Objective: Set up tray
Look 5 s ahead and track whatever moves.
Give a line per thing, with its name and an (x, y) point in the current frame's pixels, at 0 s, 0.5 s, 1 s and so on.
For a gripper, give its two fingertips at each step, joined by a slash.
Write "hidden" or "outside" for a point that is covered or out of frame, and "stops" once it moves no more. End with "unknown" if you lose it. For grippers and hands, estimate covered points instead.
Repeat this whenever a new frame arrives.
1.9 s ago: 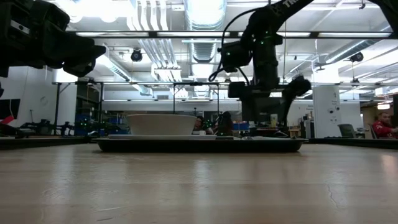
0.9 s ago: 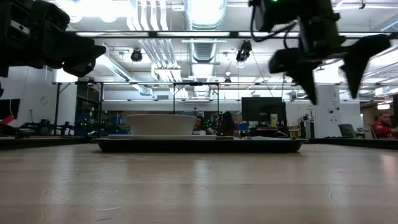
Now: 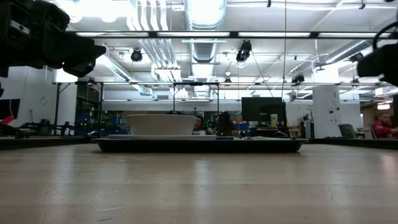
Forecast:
metal spoon: hidden hidden hidden hidden hidden hidden hidden hidden (331, 110) (304, 115) (283, 120)
robot's right gripper: outside outside outside outside outside outside outside (396, 122)/outside (320, 112)/(322, 112) (288, 114)/(289, 114) (279, 121)/(281, 121)

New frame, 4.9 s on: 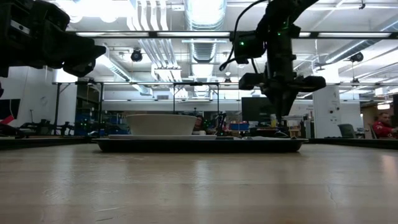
metal spoon: (284, 119) (280, 126) (276, 132) (274, 136) stops
robot's right gripper: (282, 120)/(283, 120) (275, 124)/(276, 124) (273, 135)/(275, 135) (273, 140)/(275, 140) (273, 143)/(274, 143) (272, 143)/(273, 143) (273, 143)/(274, 143) (272, 143)/(279, 143) (271, 142)/(282, 143) (264, 138)/(274, 139) (264, 133)/(275, 135)

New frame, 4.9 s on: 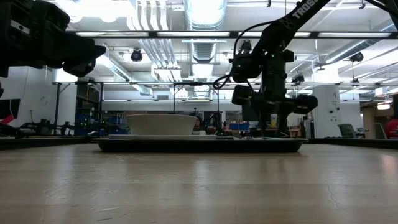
robot's right gripper: (264, 133)/(275, 135) (267, 135)/(277, 136) (283, 139)/(291, 139) (266, 102)/(271, 103) (252, 56)/(253, 59) outside outside outside outside outside outside

